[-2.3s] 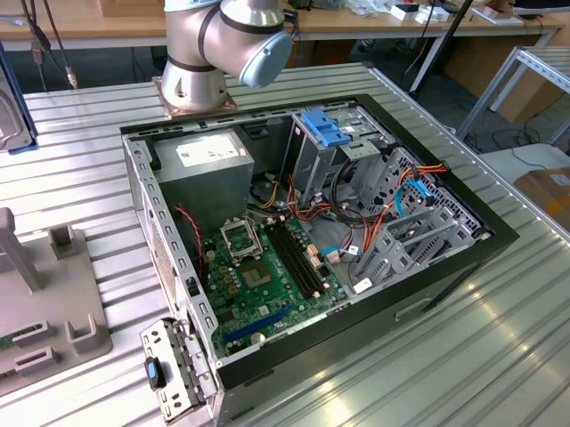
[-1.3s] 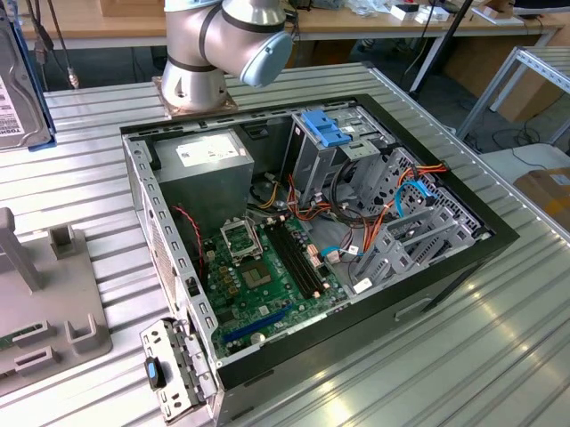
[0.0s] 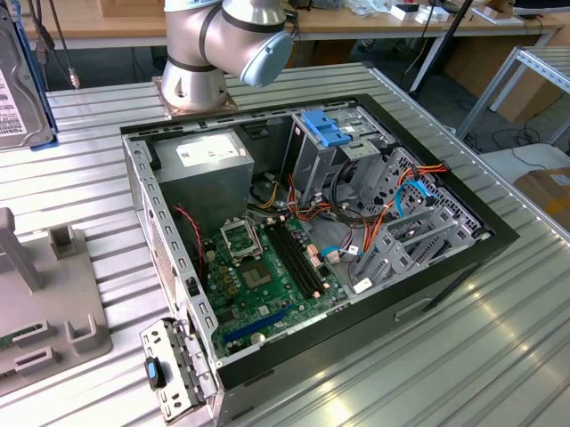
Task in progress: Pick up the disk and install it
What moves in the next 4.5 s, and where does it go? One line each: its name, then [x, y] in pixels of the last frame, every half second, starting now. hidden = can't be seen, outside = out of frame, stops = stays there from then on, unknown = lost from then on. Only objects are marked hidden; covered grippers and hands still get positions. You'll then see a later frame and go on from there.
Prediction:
hard disk in blue caddy: [8, 81] [11, 79] [13, 78] [16, 78] [20, 77] [26, 76] [32, 75] [38, 74] [44, 73] [50, 72]

